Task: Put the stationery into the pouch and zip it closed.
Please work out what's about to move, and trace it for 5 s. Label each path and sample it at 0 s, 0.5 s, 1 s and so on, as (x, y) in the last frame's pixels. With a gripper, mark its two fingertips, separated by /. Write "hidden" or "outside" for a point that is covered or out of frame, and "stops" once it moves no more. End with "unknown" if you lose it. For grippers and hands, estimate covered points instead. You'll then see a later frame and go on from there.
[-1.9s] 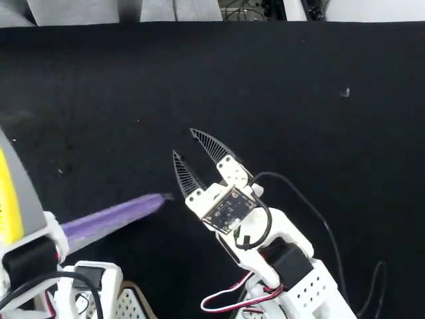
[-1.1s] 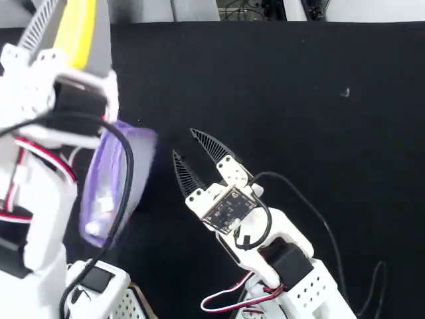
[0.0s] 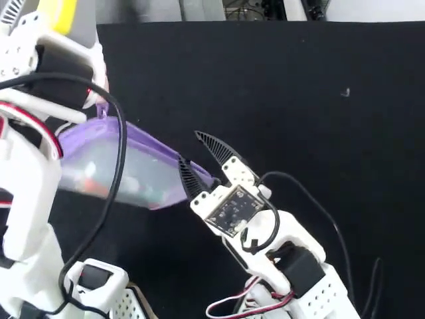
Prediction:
purple translucent zipper pouch: (126, 165) (149, 157) (180, 162) (192, 170) (188, 171) (183, 166) (176, 174) (156, 190) (153, 188) (163, 178) (176, 174)
left gripper: outside outside (214, 49)/(225, 49) (202, 59)/(213, 60) (167, 49)/(178, 50) (130, 32)/(141, 31) (114, 37)/(125, 35) (117, 36)/(127, 35) (138, 22)/(147, 20) (166, 9)/(175, 6) (185, 9)/(193, 6)
right gripper: (178, 154)/(195, 131) (184, 164)/(202, 140) (198, 161)/(215, 138) (198, 165)/(214, 142) (196, 174)/(213, 150) (213, 166)/(233, 143) (220, 181)/(239, 158) (197, 202)/(211, 176) (183, 218)/(194, 192) (187, 217)/(203, 189) (202, 197)/(233, 164)

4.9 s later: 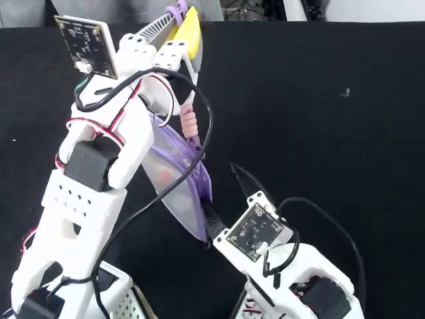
purple translucent zipper pouch: (174, 174) (193, 172) (200, 155) (192, 154) (187, 170) (188, 164) (172, 185) (161, 201) (168, 194) (175, 190) (175, 191)
left gripper: (185, 9)/(193, 6) (186, 9)/(195, 6) (174, 8)/(183, 6) (149, 13)/(159, 11) (136, 20)/(147, 18) (136, 22)/(147, 20) (118, 34)/(129, 32) (118, 35)/(129, 32) (140, 22)/(150, 20) (146, 19)/(155, 17) (146, 19)/(155, 17)
right gripper: (200, 196)/(230, 163) (215, 205)/(249, 167) (220, 209)/(256, 169) (221, 206)/(257, 167) (223, 195)/(261, 158) (220, 179)/(256, 145) (208, 184)/(242, 148) (208, 195)/(243, 156) (206, 210)/(241, 168) (188, 223)/(217, 179) (168, 219)/(192, 180)

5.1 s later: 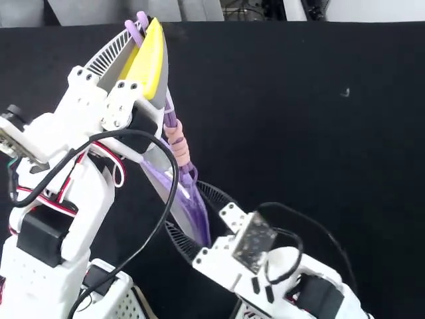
purple translucent zipper pouch: (175, 191) (176, 184) (172, 181) (134, 186) (84, 200) (84, 200) (86, 197) stops
left gripper: (146, 19)/(155, 17) (99, 18)/(110, 16) (74, 17)/(85, 15) outside (10, 76)/(39, 65) (61, 113)/(105, 105) (85, 152)/(139, 150) (61, 183)/(104, 185) (56, 202)/(82, 202) (84, 209)/(100, 210) (94, 213)/(107, 214)
right gripper: (163, 218)/(185, 180) (180, 199)/(195, 179) (187, 191)/(199, 179) (189, 192)/(197, 183) (191, 190)/(195, 186) (188, 190)/(192, 186) (187, 191)/(191, 186) (191, 177)/(195, 173) (206, 168)/(210, 165) (229, 182)/(233, 179) (254, 194)/(259, 192)

